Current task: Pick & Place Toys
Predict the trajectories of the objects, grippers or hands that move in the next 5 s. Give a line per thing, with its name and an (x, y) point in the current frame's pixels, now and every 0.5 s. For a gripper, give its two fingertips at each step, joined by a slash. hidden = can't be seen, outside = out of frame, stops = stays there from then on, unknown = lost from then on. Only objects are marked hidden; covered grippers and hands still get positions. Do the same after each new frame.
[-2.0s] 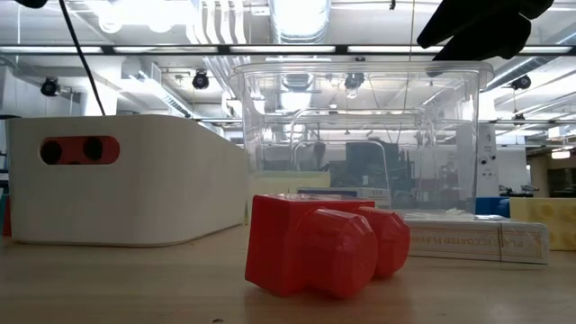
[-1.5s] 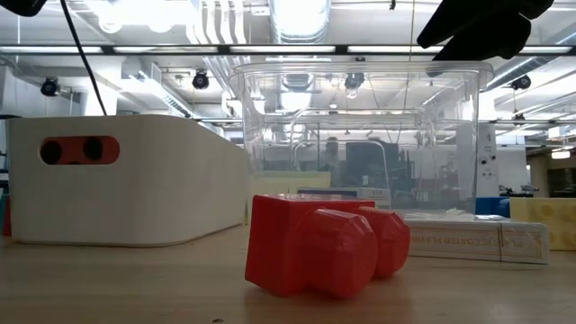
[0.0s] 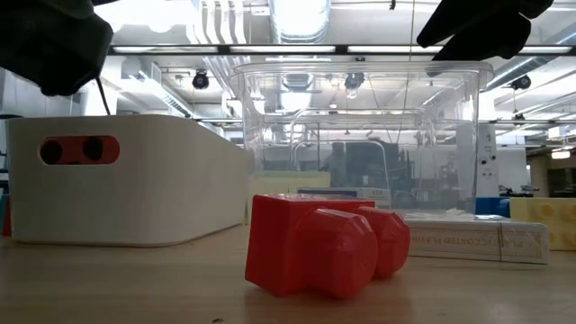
red toy block: hidden hidden hidden hidden hidden hidden (145, 22) (178, 62) (205, 117) (209, 135) (211, 134)
robot's left gripper: outside outside outside outside outside outside (138, 28)/(138, 28) (207, 80)/(207, 80) (224, 130)/(224, 130) (219, 150)/(219, 150) (218, 142)/(219, 142)

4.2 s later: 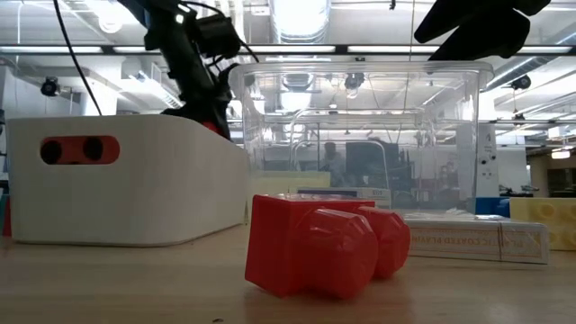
robot's left gripper: (225, 143)/(225, 143) (217, 151)/(217, 151) (226, 132)/(226, 132) (217, 155)/(217, 155) (208, 177)/(208, 177) (206, 184)/(206, 184) (205, 185)/(209, 185) (205, 185)/(209, 185) (203, 185)/(213, 185) (195, 185)/(226, 184) (190, 183)/(223, 183)

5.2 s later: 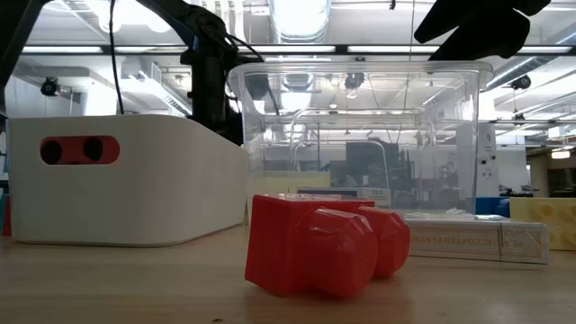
robot's left gripper: (193, 177)/(225, 175) (168, 151)/(204, 151) (147, 131)/(192, 131) (111, 121)/(159, 132) (104, 121)/(150, 134) (79, 131)/(133, 139) (97, 149)/(148, 149) (102, 151)/(151, 153) (108, 159)/(156, 162) (105, 173)/(153, 175) (105, 187)/(154, 187)

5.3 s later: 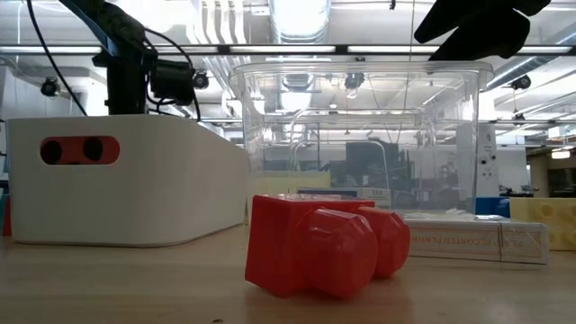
green foam die: hidden hidden hidden (116, 138) (119, 118) (130, 90) (139, 78) (146, 72) (155, 66) (161, 77) (165, 94)
robot's left gripper: (105, 188)/(154, 188) (108, 189)/(151, 188) (95, 173)/(140, 174) (94, 150)/(139, 152) (99, 119)/(143, 118) (116, 95)/(154, 86) (138, 82)/(165, 63) (156, 82)/(164, 60) (175, 80)/(157, 54) (179, 100)/(160, 82) (184, 110)/(167, 91)

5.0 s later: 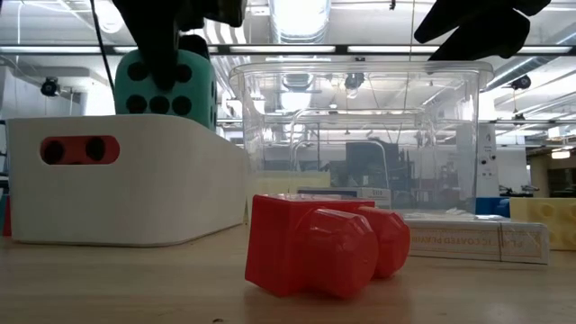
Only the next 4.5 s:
green foam die: (166, 95) (164, 95) (162, 94) (164, 94) (164, 93) (163, 91) (171, 91) (181, 90) (191, 88) (193, 87)
clear plastic container: (361, 144) (361, 144) (361, 144) (361, 144) (361, 144) (361, 144) (361, 144) (363, 144) (370, 145) (373, 145)
robot's left gripper: (184, 111)/(167, 93) (182, 114)/(167, 93) (178, 114)/(164, 86) (180, 114)/(169, 86) (181, 107)/(172, 75) (174, 111)/(165, 79) (184, 110)/(176, 78) (187, 110)/(181, 77) (208, 105)/(205, 67) (203, 107)/(199, 71)

